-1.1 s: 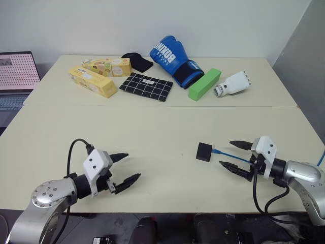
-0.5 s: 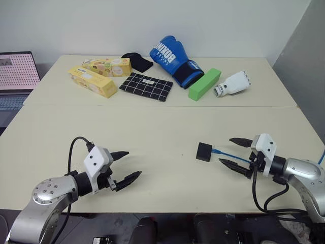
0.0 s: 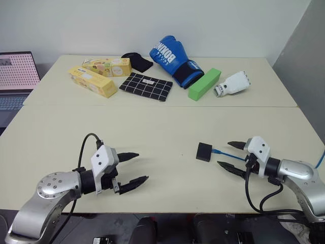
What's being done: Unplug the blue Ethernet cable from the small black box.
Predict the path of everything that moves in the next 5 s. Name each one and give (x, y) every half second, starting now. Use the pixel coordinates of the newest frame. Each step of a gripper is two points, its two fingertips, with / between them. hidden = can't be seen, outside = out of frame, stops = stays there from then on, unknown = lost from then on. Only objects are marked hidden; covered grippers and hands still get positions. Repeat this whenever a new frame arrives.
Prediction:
small black box: (204, 152) (204, 152) (203, 148) (201, 142) (177, 134) (164, 130) (159, 129) (157, 132) (157, 138) (159, 147) (159, 148)
blue Ethernet cable: (276, 169) (276, 169) (274, 166) (271, 162) (250, 145) (234, 143) (230, 142) (229, 143) (229, 146) stops
left gripper: (140, 155)/(149, 176) (150, 154)/(156, 180) (148, 147)/(156, 169) (144, 138)/(153, 154) (152, 133)/(161, 145) (158, 129)/(166, 136) (161, 132)/(165, 135) (161, 135)/(164, 138) (161, 142)/(162, 146) (161, 151)/(162, 156) (161, 151)/(163, 156)
right gripper: (227, 143)/(217, 162) (222, 143)/(214, 161) (216, 141)/(212, 153) (211, 138)/(210, 142) (187, 126)/(187, 131) (174, 121)/(175, 126) (170, 120)/(171, 125) (173, 124)/(173, 133) (178, 130)/(177, 143) (174, 134)/(172, 146) (169, 138)/(166, 151)

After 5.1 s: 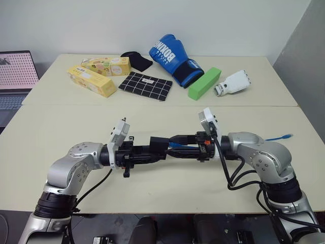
small black box: (159, 148) (160, 150) (160, 150) (160, 150) (160, 151) (160, 151) (153, 147) (143, 140) (121, 135) (97, 129) (93, 136)
blue Ethernet cable: (231, 146) (231, 148) (231, 148) (231, 147) (231, 148) (232, 149) (236, 152) (241, 155) (242, 156) (242, 156) (239, 156)
left gripper: (161, 151)/(163, 157) (162, 154)/(163, 159) (162, 154)/(164, 160) (162, 154)/(164, 159) (162, 155)/(164, 160) (163, 156)/(165, 161) (155, 151)/(157, 155) (146, 144)/(148, 148) (124, 137)/(127, 140) (98, 130)/(105, 132) (91, 144)/(109, 147)
right gripper: (169, 139)/(165, 151) (169, 142)/(167, 150) (170, 143)/(167, 151) (170, 141)/(167, 152) (170, 144)/(168, 151) (171, 146)/(170, 150) (180, 138)/(177, 143) (191, 128)/(185, 134) (179, 123)/(173, 136) (158, 125)/(153, 143) (161, 129)/(156, 146)

